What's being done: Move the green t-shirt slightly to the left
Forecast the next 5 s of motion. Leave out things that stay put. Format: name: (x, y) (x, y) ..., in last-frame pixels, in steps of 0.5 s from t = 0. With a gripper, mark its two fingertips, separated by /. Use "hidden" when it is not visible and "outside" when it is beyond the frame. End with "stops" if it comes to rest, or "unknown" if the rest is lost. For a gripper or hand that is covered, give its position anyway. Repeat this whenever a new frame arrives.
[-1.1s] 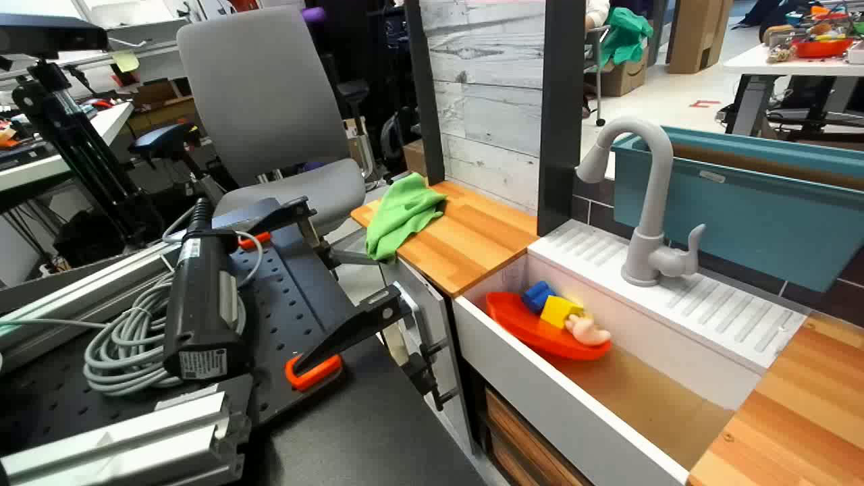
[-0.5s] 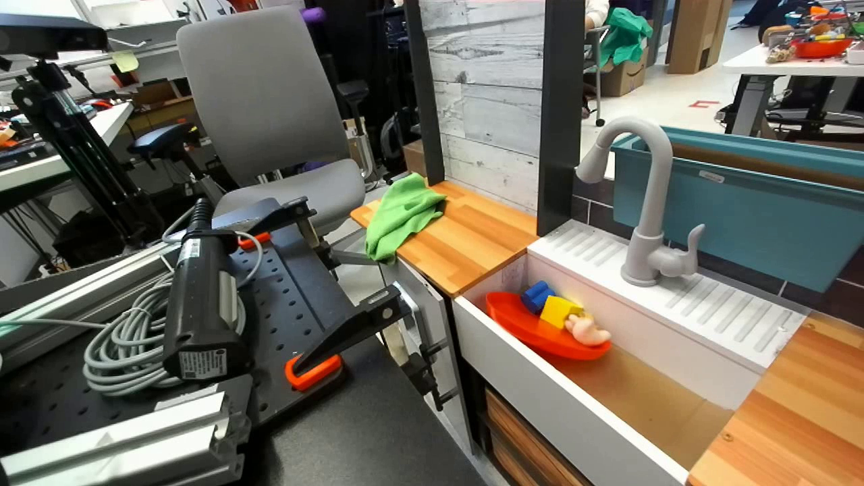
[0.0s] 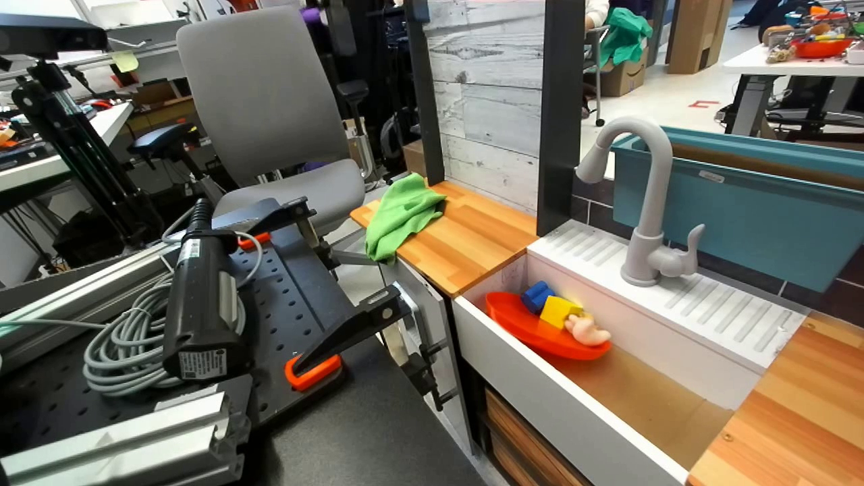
gripper: (420, 25)/(352, 55) (425, 157)/(370, 160) (432, 182)/(380, 183) (431, 181)/(383, 178) (440, 179)/(397, 173) (439, 207)/(400, 200) (444, 216)/(407, 211) (444, 220)/(425, 217) (444, 215)/(443, 215) (448, 208)/(447, 207) (432, 195)/(431, 195)

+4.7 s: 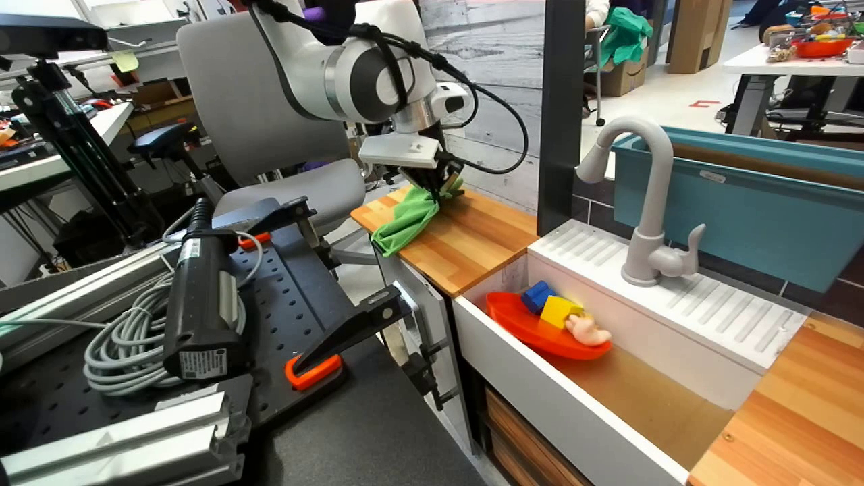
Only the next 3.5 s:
green cloth: (414, 215) (408, 208) (404, 201) (408, 191) (410, 200) stops
gripper: (441, 203)/(440, 203) (424, 187)/(423, 187) (408, 179)/(407, 179) (415, 165)/(414, 165) (422, 180)/(421, 180) (426, 185)/(425, 185) (437, 186)/(417, 187) (436, 181)/(401, 183)

